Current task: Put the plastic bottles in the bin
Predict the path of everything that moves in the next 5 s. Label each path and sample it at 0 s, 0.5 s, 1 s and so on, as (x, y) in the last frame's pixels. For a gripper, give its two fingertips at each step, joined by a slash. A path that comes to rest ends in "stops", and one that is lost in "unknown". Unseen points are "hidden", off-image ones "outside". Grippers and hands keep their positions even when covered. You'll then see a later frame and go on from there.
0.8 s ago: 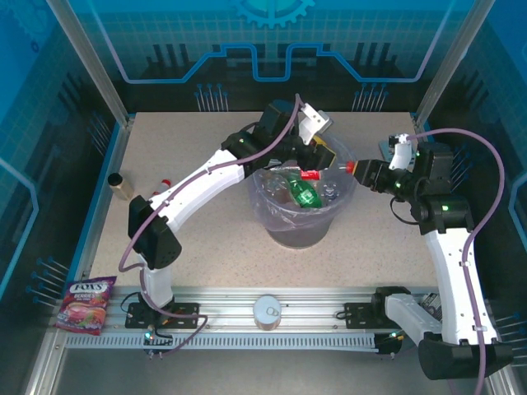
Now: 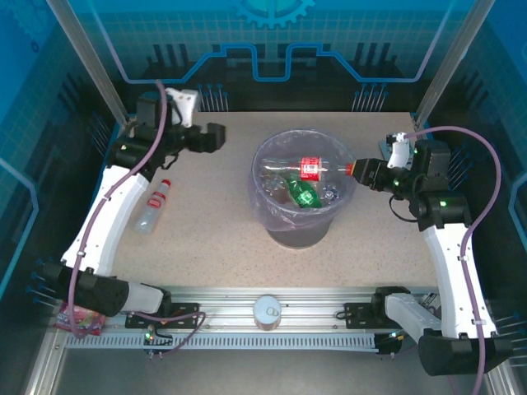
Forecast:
frosted plastic bottle with red cap: (153, 207) (153, 207) (159, 210) (167, 213) (173, 216) (185, 186) (220, 147) (274, 124) (304, 127) (309, 141) (302, 152)
robot's left gripper: (192, 127)/(222, 131) (159, 180)/(188, 177) (150, 197)/(178, 191) (158, 205)/(177, 202) (165, 204)/(176, 202) (179, 182)/(189, 180) (204, 114)/(212, 112) (273, 96)/(282, 94) (290, 99)/(302, 98) (294, 118)/(315, 119) (283, 96)/(308, 99)

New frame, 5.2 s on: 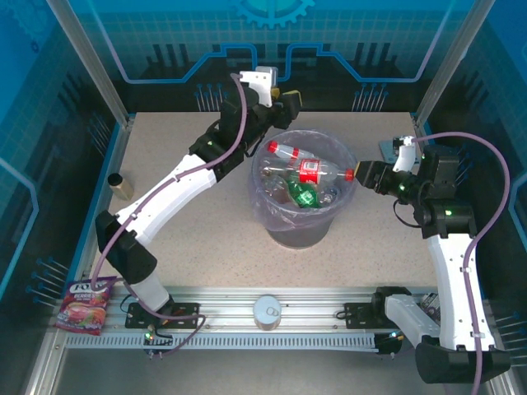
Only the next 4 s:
frosted plastic bottle with red cap: (297, 156) (297, 156) (296, 158) (274, 159) (245, 159) stops
gray bin with plastic liner: (302, 187) (302, 187) (301, 187) (281, 186) (254, 184) stops
clear cola bottle with red label: (306, 170) (306, 170) (305, 170) (283, 170) (254, 170) stops
green plastic bottle: (302, 193) (302, 193) (302, 193) (282, 193) (255, 191) stops
robot's left gripper: (279, 93)/(296, 95) (280, 123)/(292, 125) (204, 114)/(225, 113) (159, 171)/(180, 165) (153, 197)/(177, 188) (159, 198)/(184, 191) (167, 188)/(192, 184) (170, 185)/(197, 184) (170, 183)/(197, 182)
robot's right gripper: (357, 166)/(369, 169) (352, 167)/(364, 169) (347, 166)/(358, 168) (322, 160)/(332, 161) (293, 158)/(305, 159) (337, 170)/(364, 171) (348, 199)/(376, 197) (346, 184)/(374, 182) (345, 186)/(373, 184)

